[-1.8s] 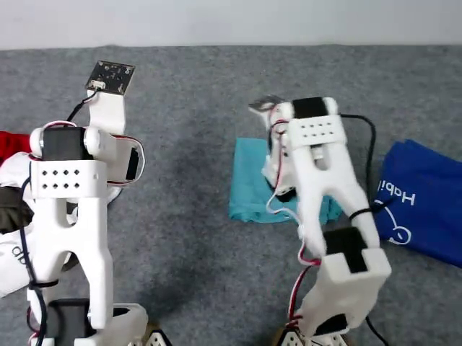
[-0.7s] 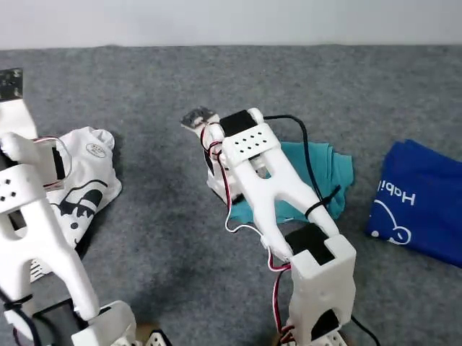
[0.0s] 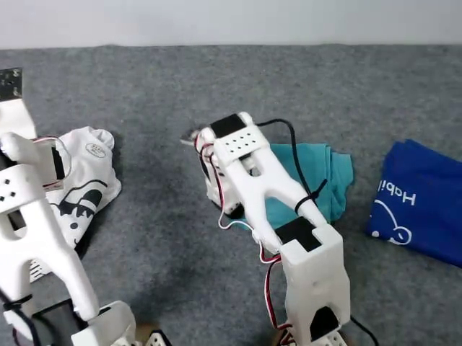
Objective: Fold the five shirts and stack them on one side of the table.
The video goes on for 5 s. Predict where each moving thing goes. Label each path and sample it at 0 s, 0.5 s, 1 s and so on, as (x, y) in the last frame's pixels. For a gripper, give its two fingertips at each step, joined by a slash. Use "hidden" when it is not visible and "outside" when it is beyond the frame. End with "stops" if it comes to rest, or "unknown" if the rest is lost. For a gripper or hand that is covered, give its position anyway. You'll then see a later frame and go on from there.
left gripper: (39, 192)/(30, 193) (40, 206)/(31, 208) (40, 220)/(32, 222) (40, 226)/(32, 228) (45, 229)/(36, 231) stops
right gripper: (243, 221)/(251, 215) (273, 222)/(282, 216) (303, 222)/(312, 217) (324, 211)/(332, 207) (325, 202)/(334, 198) (319, 194)/(328, 189) (317, 188)/(325, 184) (317, 193)/(325, 189) (316, 198)/(325, 194) (316, 198)/(325, 193) (317, 190)/(326, 185)

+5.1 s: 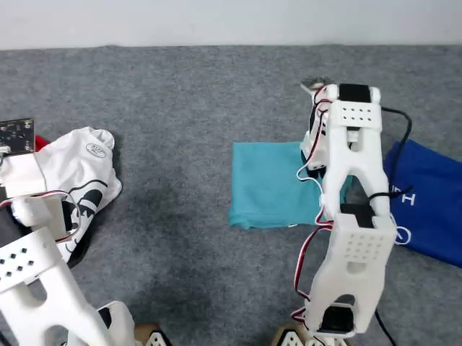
teal shirt: (292, 184) (302, 182) (301, 184) (301, 184) (302, 183) (302, 184) (301, 185) (297, 180) (295, 166) (294, 154) (294, 150)
right gripper: (318, 186)/(326, 182) (344, 185)/(352, 181) (346, 185)/(355, 182) (341, 171)/(350, 168) (343, 170)/(352, 167) (332, 185)/(342, 181) (322, 199)/(333, 195) (320, 199)/(330, 192) (324, 172)/(329, 165) (325, 146)/(331, 140) (323, 137)/(331, 133)

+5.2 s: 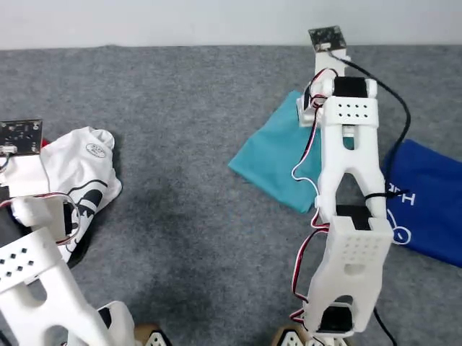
left gripper: (50, 231)/(41, 233) (50, 231)/(41, 233) (53, 233)/(44, 234) (53, 233)/(44, 234) (55, 234)/(46, 235) (56, 237)/(48, 238) stops
right gripper: (322, 137)/(330, 134) (332, 129)/(340, 127) (330, 141)/(339, 137) (322, 133)/(335, 128) (309, 134)/(329, 127) (292, 137)/(315, 134) (280, 125)/(308, 124) (277, 136)/(301, 132) (276, 139)/(300, 138) (280, 137)/(305, 144) (297, 138)/(316, 152)

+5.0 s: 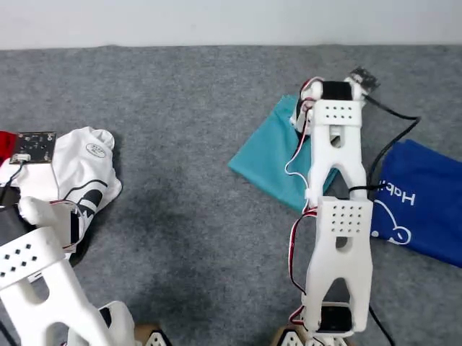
teal shirt: (292, 151) (288, 150) (296, 148) (325, 147) (370, 160) (413, 185) (426, 197) (427, 199) (429, 196) stops
right gripper: (297, 138)/(316, 152) (303, 148)/(315, 155) (314, 147)/(322, 150) (340, 139)/(348, 141) (385, 149)/(394, 152) (433, 175)/(441, 178) (452, 193)/(460, 197) (453, 191)/(461, 197) (453, 183)/(461, 192) (431, 169)/(451, 175) (415, 154)/(436, 156)

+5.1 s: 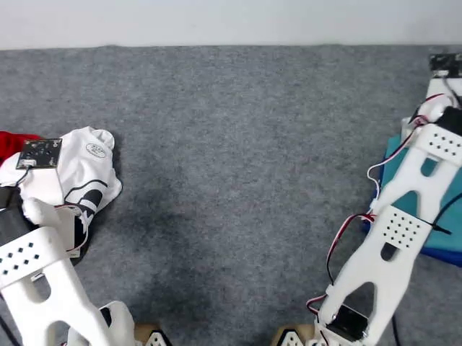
white printed shirt: (58, 199) (58, 199) (58, 199) (58, 199) (58, 199) (58, 199) (58, 199) (58, 200) (94, 186) (177, 200) (186, 207)
left gripper: (61, 241)/(52, 241) (59, 240)/(51, 240) (59, 239)/(50, 239) (60, 237)/(51, 237) (63, 235)/(51, 233) (63, 228)/(42, 225) (61, 219)/(27, 215) (48, 218)/(39, 216) (99, 183)/(90, 181) (186, 192)/(178, 188) (204, 206)/(175, 190)
right gripper: (412, 151)/(433, 152) (418, 152)/(439, 156) (414, 178)/(433, 182) (403, 208)/(418, 210) (393, 224)/(404, 225) (388, 231)/(398, 231) (388, 231)/(398, 231) (388, 231)/(398, 231) (388, 231)/(398, 231) (388, 231)/(398, 231) (385, 230)/(394, 230)

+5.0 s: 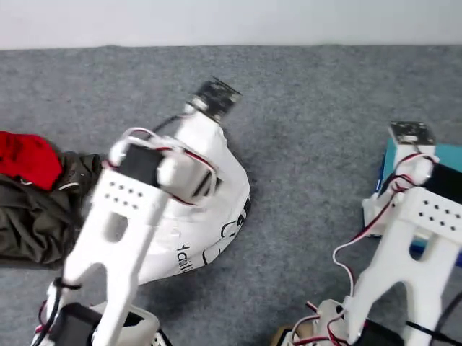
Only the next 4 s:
white printed shirt: (186, 207) (186, 207) (186, 207) (186, 207) (187, 207) (190, 205) (190, 205) (192, 204) (196, 203)
left gripper: (204, 206)/(175, 190) (84, 193)/(53, 197) (36, 221)/(16, 229) (19, 241)/(9, 249) stops
right gripper: (385, 230)/(394, 230) (313, 202)/(323, 196) (238, 206)/(248, 191) (183, 216)/(192, 196) (176, 212)/(184, 198) (211, 186)/(217, 179) (206, 185)/(212, 177) (238, 179)/(245, 171) (291, 165)/(300, 155)

